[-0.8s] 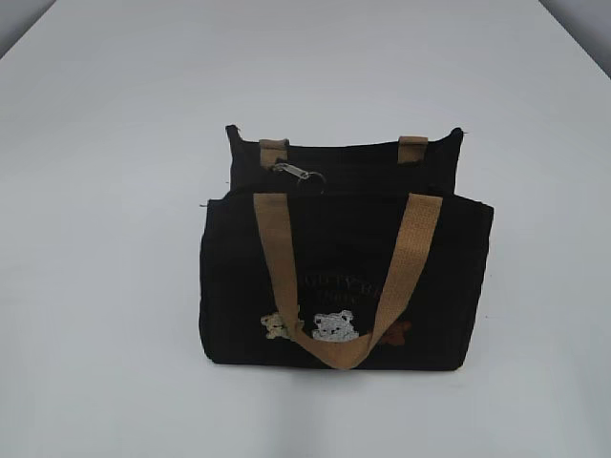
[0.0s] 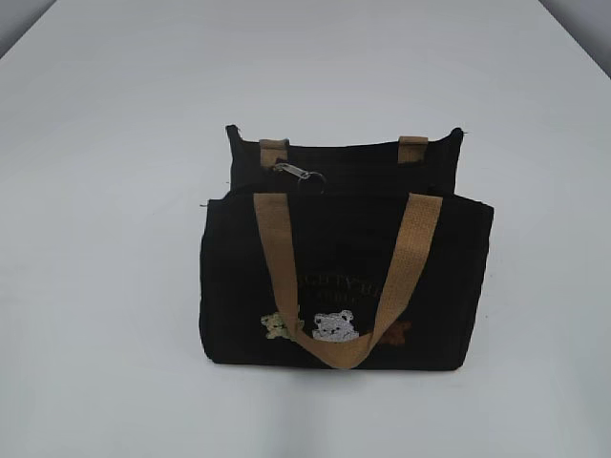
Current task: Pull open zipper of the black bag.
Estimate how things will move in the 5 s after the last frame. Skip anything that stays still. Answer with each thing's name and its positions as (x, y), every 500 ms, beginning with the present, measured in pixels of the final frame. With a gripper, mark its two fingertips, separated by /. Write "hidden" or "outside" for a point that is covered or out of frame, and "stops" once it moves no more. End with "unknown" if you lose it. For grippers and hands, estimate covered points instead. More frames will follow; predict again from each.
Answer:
metal zipper pull with ring: (301, 176) (301, 176) (301, 176) (301, 176) (301, 174) (302, 170) (302, 163) (304, 159) (308, 164) (410, 161) (511, 160)
robot's left gripper: outside outside outside (153, 151)/(175, 139) (233, 159)/(258, 146) (268, 163)/(275, 160) stops
robot's right gripper: outside outside outside (550, 152)/(593, 117) (368, 135)/(396, 97) (296, 152)/(320, 116) (294, 167)/(314, 133) (309, 167)/(318, 148) (321, 168)/(321, 168) (380, 150)/(380, 150) (524, 155)/(524, 155)

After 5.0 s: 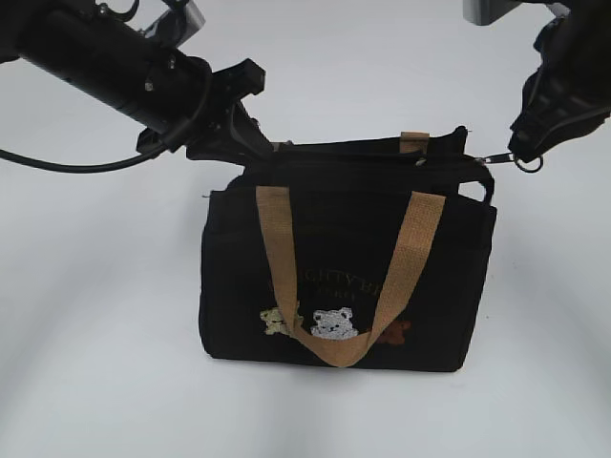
metal zipper pull with ring: (511, 160) (517, 182) hidden hidden hidden hidden hidden hidden hidden hidden hidden
robot's left gripper: (270, 162)/(273, 160) (268, 161)/(271, 160) (148, 120)/(188, 119) outside outside stops
robot's right gripper: (524, 155)/(524, 155) (533, 166)/(536, 164) (532, 186)/(580, 171) outside outside stops

